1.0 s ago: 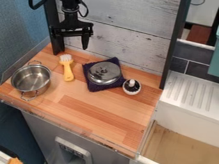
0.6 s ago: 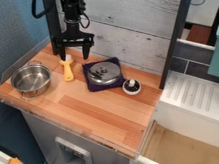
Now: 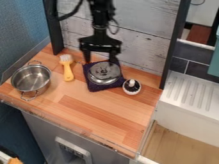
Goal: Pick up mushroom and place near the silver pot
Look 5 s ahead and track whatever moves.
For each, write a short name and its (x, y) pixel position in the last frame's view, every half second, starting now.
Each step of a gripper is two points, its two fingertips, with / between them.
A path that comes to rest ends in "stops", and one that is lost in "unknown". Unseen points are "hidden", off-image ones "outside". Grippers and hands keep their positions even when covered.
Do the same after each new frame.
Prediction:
black and white toy mushroom: (132, 87) (132, 87) (132, 87) (132, 87) (132, 88) (130, 85) (117, 81) (91, 79) (68, 90) (60, 98) (57, 100)
black robot gripper: (88, 63)/(112, 65) (104, 70)/(126, 74) (115, 78)/(136, 84) (119, 82)/(137, 89) (124, 86)/(135, 90) (124, 86)/(132, 87) (112, 81)/(120, 83) (85, 79)/(94, 80) (62, 90)/(72, 91) (54, 97)/(63, 98) (50, 98)/(62, 100)

